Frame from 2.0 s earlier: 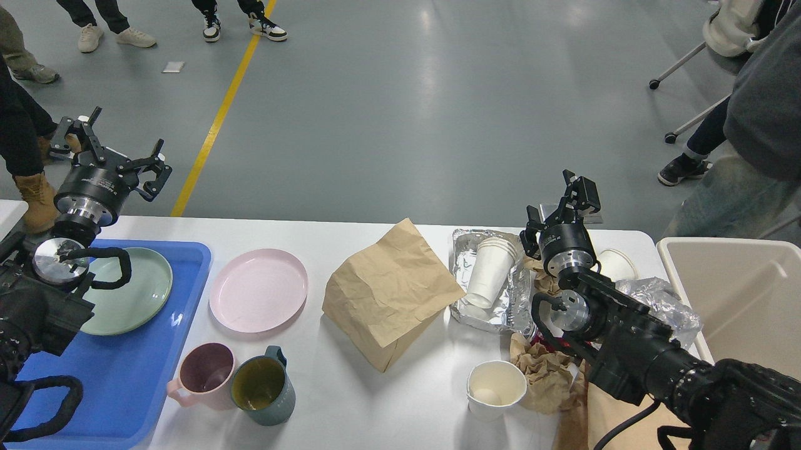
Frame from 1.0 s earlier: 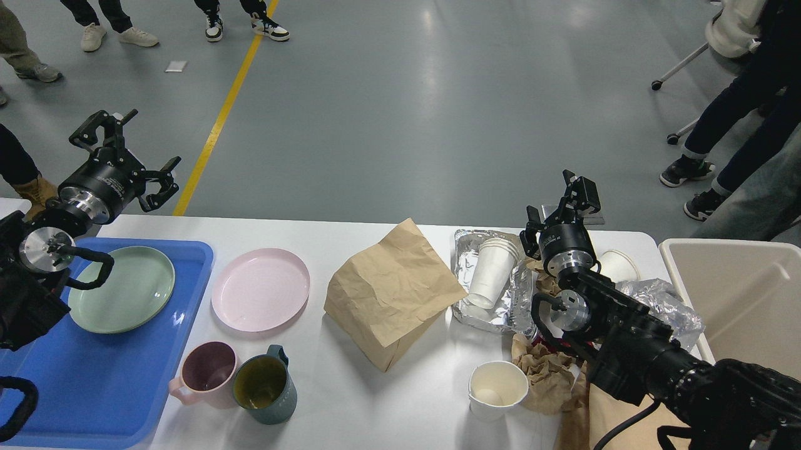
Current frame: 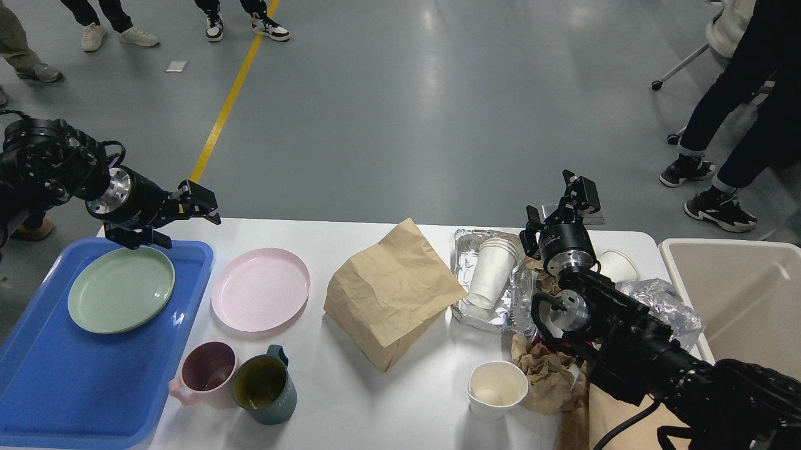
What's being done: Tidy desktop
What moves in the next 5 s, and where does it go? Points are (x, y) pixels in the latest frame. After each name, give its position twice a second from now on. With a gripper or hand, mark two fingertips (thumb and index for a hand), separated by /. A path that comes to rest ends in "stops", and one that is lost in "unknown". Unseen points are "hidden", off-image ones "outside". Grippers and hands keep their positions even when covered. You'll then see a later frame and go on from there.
pink mug: (204, 376) (204, 376) (204, 376) (204, 376) (204, 376) (204, 376) (206, 358) (184, 283) (98, 286) (31, 353) (22, 375)
robot's left gripper: (217, 217)/(172, 237) (185, 240)/(126, 239) (200, 299)/(142, 294) (200, 355)/(144, 350) (210, 362)/(177, 359) (184, 368)/(184, 368) (192, 342)/(192, 342) (148, 258)/(148, 258) (51, 290)/(51, 290) outside outside

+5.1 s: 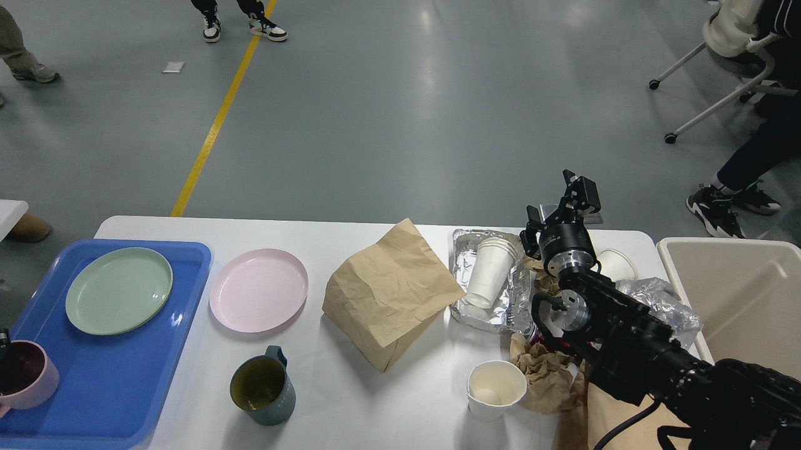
dark teal mug: (263, 389) (263, 389) (263, 389) (263, 389) (263, 389) (263, 389) (263, 389) (268, 381) (256, 342) (211, 317) (152, 347)
robot's left gripper: outside (11, 364)/outside (56, 284)/outside (184, 250)/(123, 250) (261, 316)/(206, 305) (258, 370)/(205, 360) (264, 386)/(232, 381) (246, 387)/(246, 387) (237, 339)/(237, 339) (171, 323)/(171, 323) (87, 366)/(87, 366)

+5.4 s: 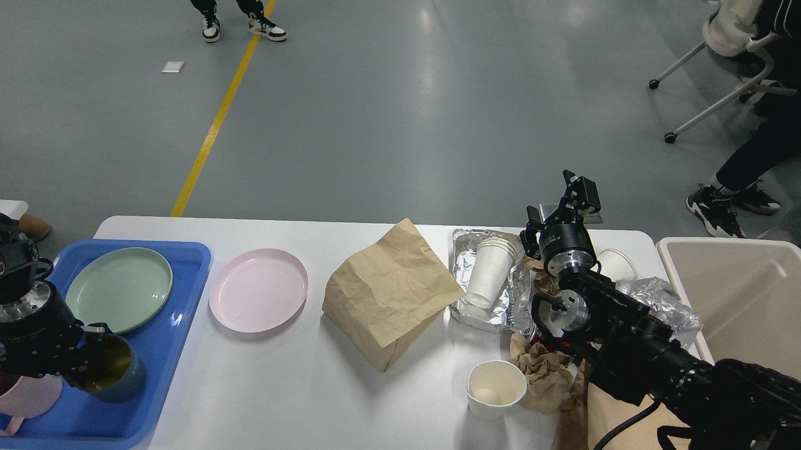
robot's left gripper: (78, 377)/(75, 378) (98, 375)/(52, 388) (99, 320)/(35, 334) (175, 237)/(116, 240) (234, 279)/(184, 282) (264, 307)/(219, 322) (238, 307)/(194, 323) (240, 308)/(199, 326) (238, 309)/(204, 326) (239, 318)/(211, 333) (240, 319)/(214, 332)

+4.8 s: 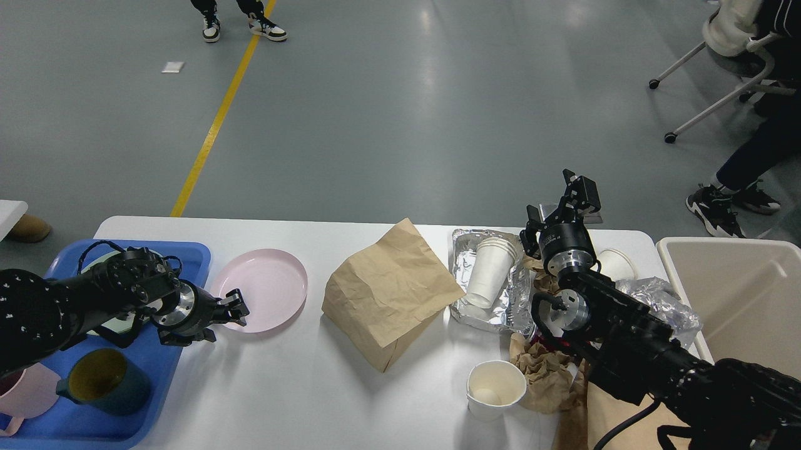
pink plate: (258, 291) (258, 291) (260, 299) (268, 315) (279, 332) (262, 316) (217, 261) (158, 209) (106, 233) (104, 268) (109, 281)
bystander's hand: outside outside outside outside outside outside outside (798, 57)/(790, 63) (791, 41)/(780, 46) (759, 29)/(747, 32) (717, 25)/(707, 29)
robot's left gripper: (239, 319)/(212, 332) (238, 321)/(217, 332) (239, 331)/(226, 338) (238, 340)/(230, 344) (230, 349)/(230, 349) (212, 329)/(212, 329) (155, 278)/(155, 278) (112, 210)/(112, 210) (25, 240)/(25, 240) (44, 284)/(44, 285) (44, 290)/(39, 293)

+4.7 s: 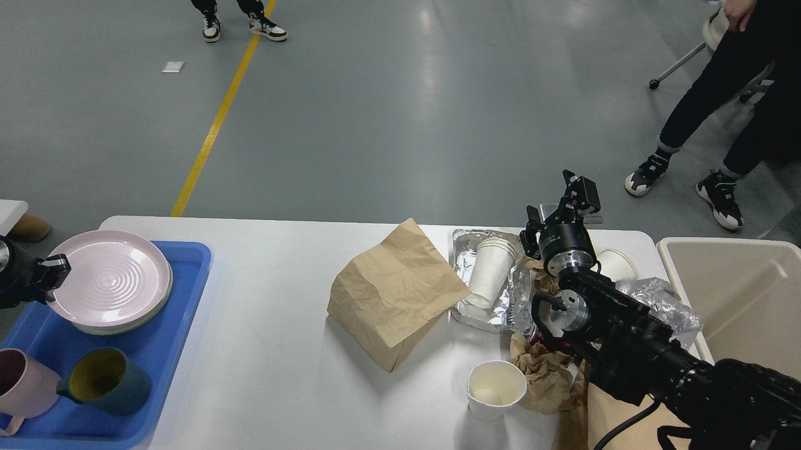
pink plate: (108, 278) (110, 282) (118, 294) stops
bystander's hand: (745, 27)/(733, 30) (704, 24)/(695, 29) (691, 21)/(683, 29) (718, 32)/(709, 36) (741, 38)/(730, 40) (752, 37)/(741, 39) (747, 43)/(736, 46) (733, 51)/(723, 53) (727, 52)/(718, 55) stops
robot's left gripper: (44, 291)/(43, 292) (50, 285)/(39, 290) (71, 257)/(15, 281) (118, 191)/(83, 228) (123, 147)/(145, 193) (106, 139)/(155, 170) (133, 124)/(181, 155) (161, 113)/(205, 146) (180, 148)/(224, 177) (180, 166)/(225, 191) (175, 166)/(222, 190)

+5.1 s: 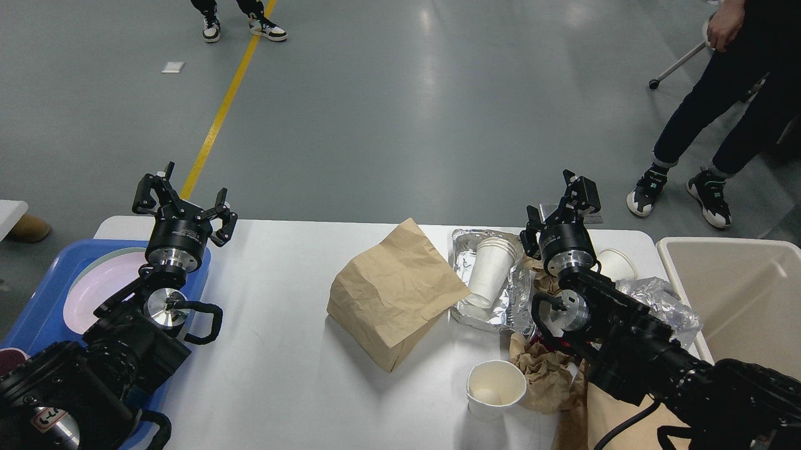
bystander's hand: (727, 48)/(718, 50) (728, 46)/(720, 50) (728, 46)/(720, 50) (726, 45)/(718, 49) (725, 45)/(716, 49) (723, 46)/(714, 50) (718, 46)/(709, 49) (704, 45)/(695, 48) (696, 47)/(686, 50) (717, 54)/(706, 56) (773, 61)/(763, 63)
robot's right gripper: (569, 172)/(535, 204) (569, 171)/(535, 203) (601, 121)/(561, 154) (632, 99)/(586, 132) (611, 90)/(583, 132) (577, 146)/(606, 179) (568, 211)/(616, 233) (579, 239)/(639, 255) (659, 262)/(715, 287) (688, 273)/(737, 310) (687, 280)/(737, 315)

